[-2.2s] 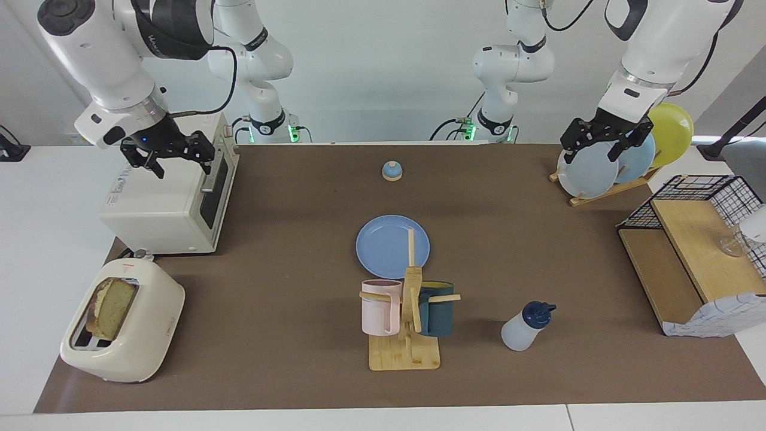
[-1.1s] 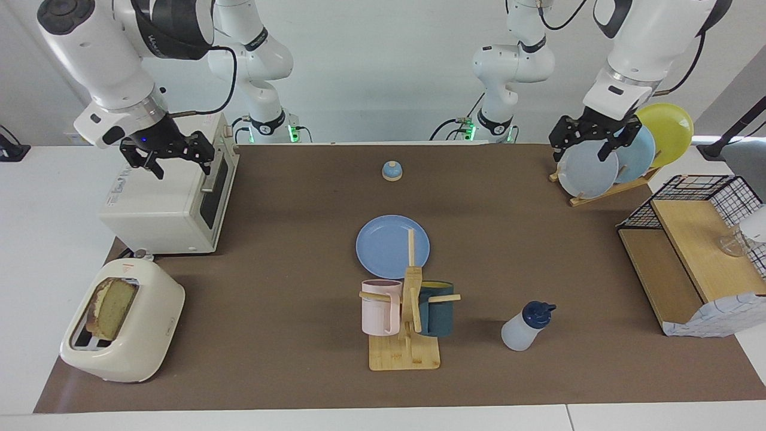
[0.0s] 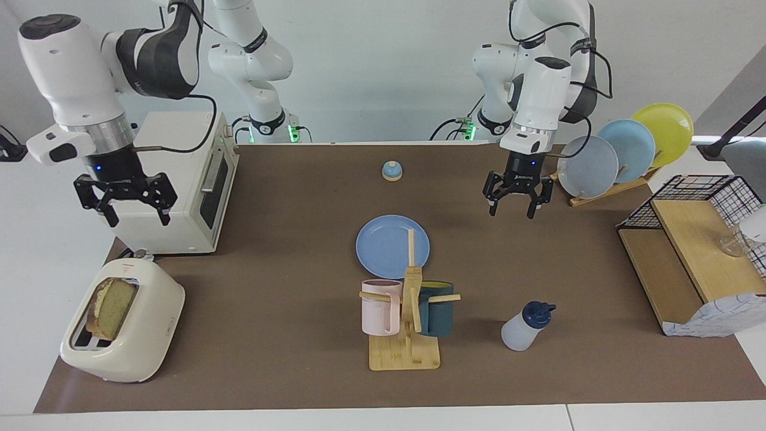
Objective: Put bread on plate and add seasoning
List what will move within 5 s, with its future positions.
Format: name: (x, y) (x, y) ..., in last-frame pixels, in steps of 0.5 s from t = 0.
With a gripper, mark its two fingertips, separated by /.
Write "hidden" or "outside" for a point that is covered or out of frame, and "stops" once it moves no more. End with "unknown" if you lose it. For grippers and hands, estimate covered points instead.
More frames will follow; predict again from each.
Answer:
slice of bread: (111, 310) (111, 310) (111, 310) (112, 310) (124, 296) (184, 243) (299, 205) (360, 205) (401, 210) (410, 218) (410, 225)
squeeze bottle with blue cap: (525, 327) (525, 327) (525, 327) (525, 327) (525, 327) (525, 327) (525, 327) (525, 327) (527, 327) (534, 330) (544, 333)
robot's left gripper: (495, 215)/(530, 218) (485, 248)/(519, 251) (482, 268)/(515, 271) (494, 292)/(529, 292) (497, 315)/(531, 312) (505, 324)/(541, 321) (507, 332)/(543, 328) (507, 334)/(543, 330) (515, 338)/(535, 336) (527, 339)/(544, 337) (537, 343)/(556, 341)
robot's right gripper: (116, 226)/(164, 225) (103, 268)/(151, 268) (79, 289)/(131, 287) (88, 297)/(124, 296) (107, 291)/(113, 290) (154, 219)/(158, 218) (291, 190)/(294, 189) (355, 199)/(358, 198) (404, 198)/(406, 197) (405, 210)/(408, 209) (407, 214)/(410, 213)

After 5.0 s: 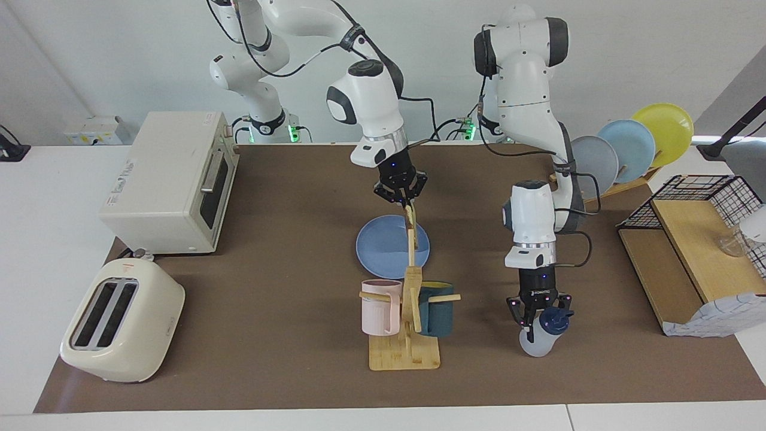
slice of bread: (410, 225) (401, 233) (389, 238) (380, 241) stops
squeeze bottle with blue cap: (543, 333) (551, 338) (553, 344) (559, 347) (564, 340) (543, 289) (508, 228) (456, 171) (445, 151) stops
robot's left gripper: (536, 343)/(555, 341) (541, 349)/(560, 347) (540, 354)/(559, 352) (546, 356)/(564, 354) (548, 344)/(567, 342) (538, 292)/(559, 295) (494, 227)/(512, 236) (453, 173)/(465, 184) (442, 153)/(452, 164) stops
robot's right gripper: (408, 214)/(411, 213) (392, 225)/(395, 224) (371, 225)/(385, 223) (357, 217)/(390, 212) (368, 201)/(404, 196) (375, 176)/(412, 170) (380, 155)/(416, 150) (401, 144)/(434, 140) (417, 139)/(444, 136) (414, 137)/(438, 133) (411, 131)/(431, 127)

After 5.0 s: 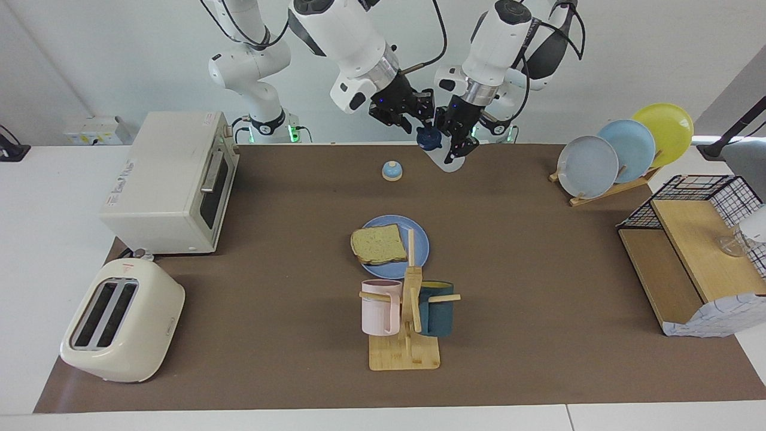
robot's right gripper: (411, 131)/(430, 127) (414, 131)/(427, 129) (416, 131)/(425, 130) (417, 130)/(426, 128) (418, 131)/(427, 129) (420, 130)/(425, 130) (419, 132)/(424, 131) (413, 134)/(417, 133) (411, 135)/(417, 134) (327, 165)/(365, 161) (225, 176)/(267, 176)

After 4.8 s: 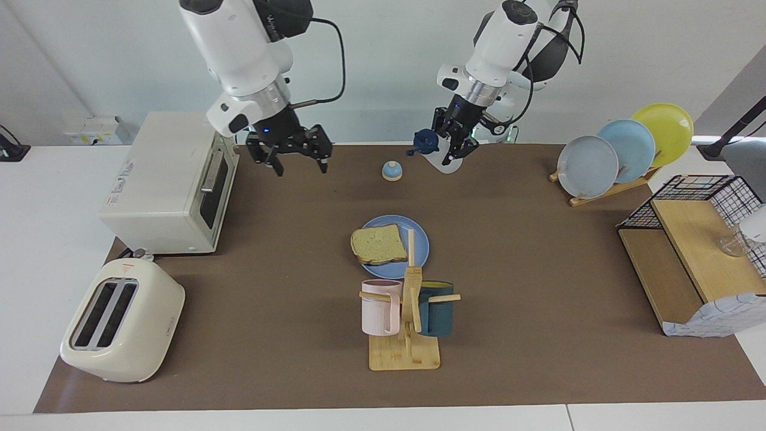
squeeze bottle with blue cap: (439, 151) (440, 151) (458, 157) (458, 171) (454, 188) (450, 200) (447, 208) (443, 213) (438, 213) (427, 206) (442, 216)
robot's left gripper: (435, 152)/(445, 164) (441, 152)/(451, 163) (463, 155)/(472, 166) (464, 168)/(471, 179) (463, 186)/(468, 197) (458, 204)/(460, 215) (459, 203)/(461, 213) (453, 210)/(451, 221) (449, 211)/(445, 221) (436, 202)/(432, 211) (465, 220)/(462, 230)
robot's right gripper: (256, 177)/(297, 175) (197, 180)/(240, 177) (190, 175)/(232, 173) (179, 169)/(221, 168) (172, 169)/(214, 168) stops

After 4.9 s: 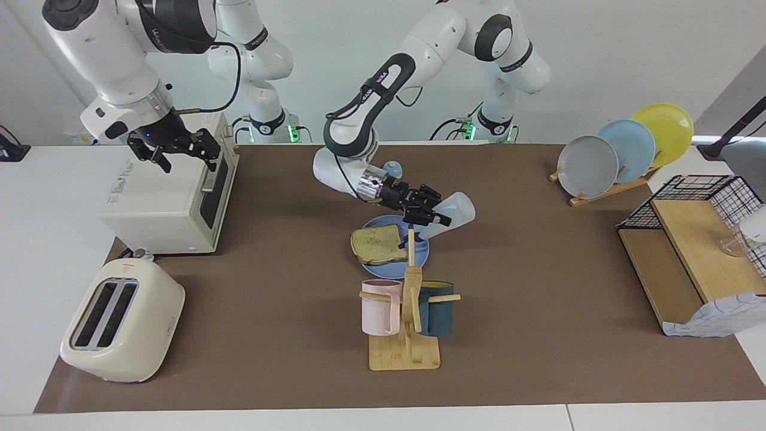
squeeze bottle with blue cap: (444, 217) (435, 214) (440, 219) (459, 224) (469, 217) (504, 210) (534, 225) (540, 250) (536, 275) (529, 298) (522, 315)
robot's left gripper: (462, 218)/(459, 227) (448, 214)/(444, 223) (452, 217)/(448, 226) (471, 226)/(470, 237) (478, 212)/(482, 221) (512, 204)/(525, 212) (535, 223)/(556, 228) (530, 258)/(552, 260) (521, 284)/(541, 286) (514, 306)/(533, 308) (511, 324)/(530, 326)

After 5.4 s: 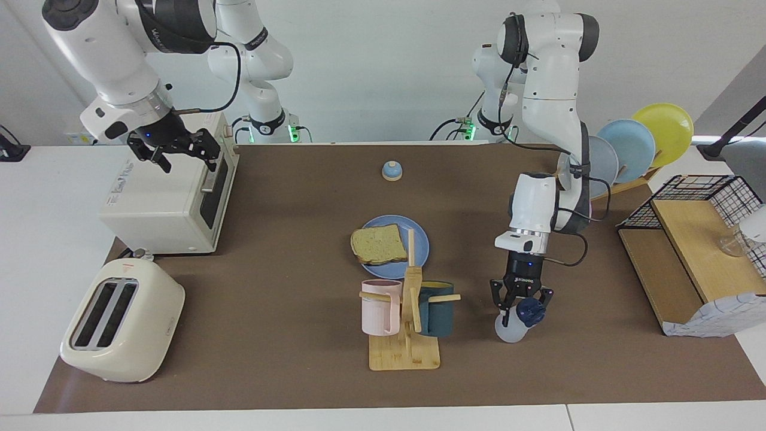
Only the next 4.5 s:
robot's left gripper: (508, 327)/(527, 329) (503, 324)/(529, 328) (497, 319)/(534, 324) (501, 309)/(538, 314) (506, 284)/(543, 288) (472, 248)/(508, 251) (484, 216)/(522, 212) (544, 182)/(588, 179) (577, 167)/(619, 166) (577, 158)/(618, 156)

